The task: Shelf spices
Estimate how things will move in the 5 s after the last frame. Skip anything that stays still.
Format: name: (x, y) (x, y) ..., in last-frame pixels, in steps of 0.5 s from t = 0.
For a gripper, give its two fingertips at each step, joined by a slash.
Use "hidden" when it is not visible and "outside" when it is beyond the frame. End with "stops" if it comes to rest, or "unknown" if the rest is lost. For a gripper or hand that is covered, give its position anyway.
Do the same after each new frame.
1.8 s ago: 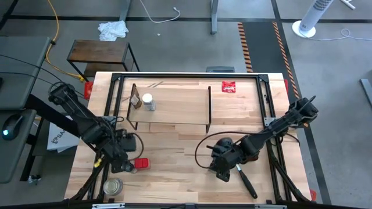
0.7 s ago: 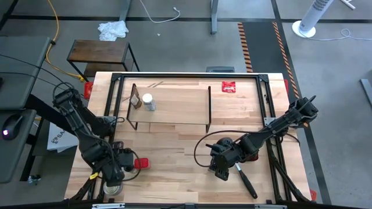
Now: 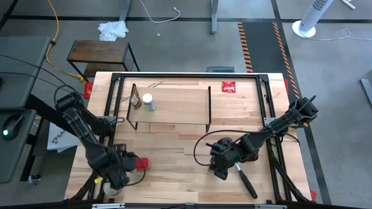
round spice jar with black cap: (132, 169) hidden hidden hidden hidden hidden (152, 159) (166, 105) (167, 110) (168, 103) (168, 104)
robot's left gripper: (125, 161)/(125, 174) (129, 161)/(129, 173) (128, 162)/(129, 174) (121, 177)/(131, 182) (130, 179)/(141, 182) (136, 179)/(141, 180) (152, 161)/(155, 164) (166, 102)/(170, 106) (167, 107)/(171, 110) (169, 99)/(173, 103) (166, 96)/(174, 103)
robot's right gripper: (214, 169)/(217, 158) (213, 168)/(217, 157) (213, 168)/(217, 157) (211, 164)/(215, 154) (210, 161)/(214, 151) (212, 162)/(215, 151) (212, 162)/(216, 152) (209, 156)/(214, 147) (202, 141)/(208, 132) (200, 136)/(206, 128) (200, 136)/(206, 127)

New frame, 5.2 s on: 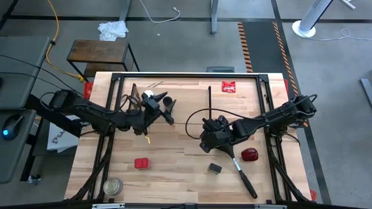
robot's left gripper: (168, 93)/(176, 100) (166, 91)/(172, 99) (140, 110)/(140, 110) (140, 111)/(140, 111) (146, 137)/(146, 137) (145, 159)/(146, 166) (142, 155)/(144, 165) (142, 155)/(145, 164) (144, 152)/(147, 161) (146, 152)/(149, 162) (148, 149)/(152, 159)
robot's right gripper: (200, 136)/(206, 127) (194, 131)/(199, 126) (176, 110)/(176, 110) (169, 107)/(169, 107) (191, 125)/(191, 125) (213, 161)/(214, 156) (218, 166)/(220, 155) (217, 169)/(221, 158) (216, 178)/(219, 167) (215, 174)/(218, 163) (214, 170)/(217, 160)

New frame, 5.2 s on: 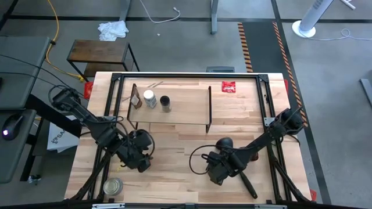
round spice jar with black cap: (166, 104) (166, 104) (166, 104) (168, 104) (169, 105) (177, 106) stops
green spice tin with black lid: (213, 168) (213, 169) (214, 169) (213, 168) (212, 168) (212, 168) (180, 142) (170, 108) (176, 88) (182, 95) (181, 96)
robot's left gripper: (148, 149)/(152, 158) (155, 117)/(161, 124) (156, 101)/(157, 108) (157, 101)/(157, 101) (163, 101)/(163, 101) (171, 104)/(171, 104) (158, 96)/(158, 96) (136, 83)/(136, 83) (144, 90)/(144, 90) (146, 93)/(146, 93) (146, 93)/(146, 93)
robot's right gripper: (214, 171)/(218, 161) (217, 170)/(218, 166) (216, 173)/(217, 169) (214, 174)/(216, 170) (212, 174)/(214, 170) (212, 173)/(214, 170) (194, 161)/(195, 157) (162, 94)/(165, 92) (184, 88)/(187, 85) (185, 97)/(188, 94) (180, 97)/(187, 92)

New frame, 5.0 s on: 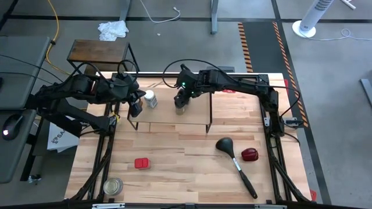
green spice tin with black lid: (181, 96) (191, 92) (183, 93) (174, 95) (170, 96) (170, 96) (170, 96) hidden hidden hidden (166, 101)
robot's left gripper: (146, 93)/(146, 93) (145, 92)/(145, 92) (144, 88)/(144, 88) (144, 88)/(144, 88) (143, 86)/(143, 86) (146, 90)/(146, 90) (150, 92)/(150, 92) (150, 91)/(150, 91) (160, 95)/(160, 95) (176, 115)/(176, 115) (178, 116)/(178, 116)
robot's right gripper: (180, 97)/(187, 92) (195, 84)/(199, 79) (197, 96)/(197, 96) (179, 95)/(179, 95) (178, 75)/(178, 75) (175, 84)/(175, 84) (171, 89)/(171, 89) (169, 97)/(169, 97) (179, 76)/(179, 76) (200, 98)/(200, 98) (203, 98)/(203, 98)

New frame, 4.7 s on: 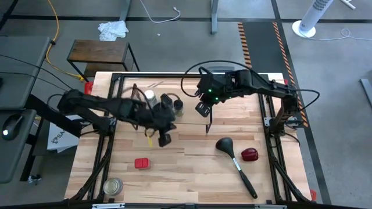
round spice jar with black cap: (178, 107) (178, 107) (178, 105) (178, 105) (179, 104) (187, 107) (192, 110) stops
robot's left gripper: (176, 126)/(176, 126) (178, 112)/(178, 112) (180, 111)/(180, 111) (175, 104)/(175, 104) (173, 98)/(173, 98) (181, 102)/(181, 102) (181, 104)/(181, 104) (140, 149)/(140, 149) (140, 150)/(141, 159) (138, 155)/(139, 166) (140, 156)/(140, 167)
robot's right gripper: (201, 100)/(201, 100) (205, 96)/(205, 96) (206, 94)/(206, 94) (207, 95)/(207, 95) (207, 96)/(207, 96) stops

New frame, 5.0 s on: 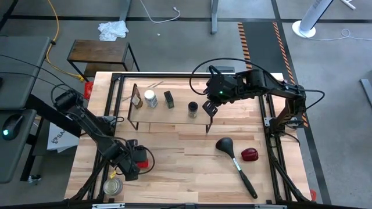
spice container with red lid: (142, 164) (143, 164) (145, 164) (146, 166) (146, 167) (146, 167) (146, 167) (148, 164) (151, 161) (154, 159) (159, 159)
robot's left gripper: (140, 156)/(140, 167) (143, 157)/(143, 168) (144, 150)/(144, 161) (145, 154)/(145, 161) (146, 159)/(146, 159) (146, 160)/(146, 160) (148, 155)/(148, 155) (145, 160)/(145, 160) (146, 160)/(146, 160) (152, 151)/(152, 151) (164, 152)/(164, 152)
robot's right gripper: (208, 98)/(208, 98) (208, 98)/(208, 98) (208, 98)/(208, 98) (208, 98)/(208, 98) (208, 98)/(208, 98) (208, 98)/(208, 98) (208, 98)/(208, 98) (208, 97)/(208, 97) (208, 97)/(208, 97) (208, 98)/(208, 98) (220, 132)/(220, 132)

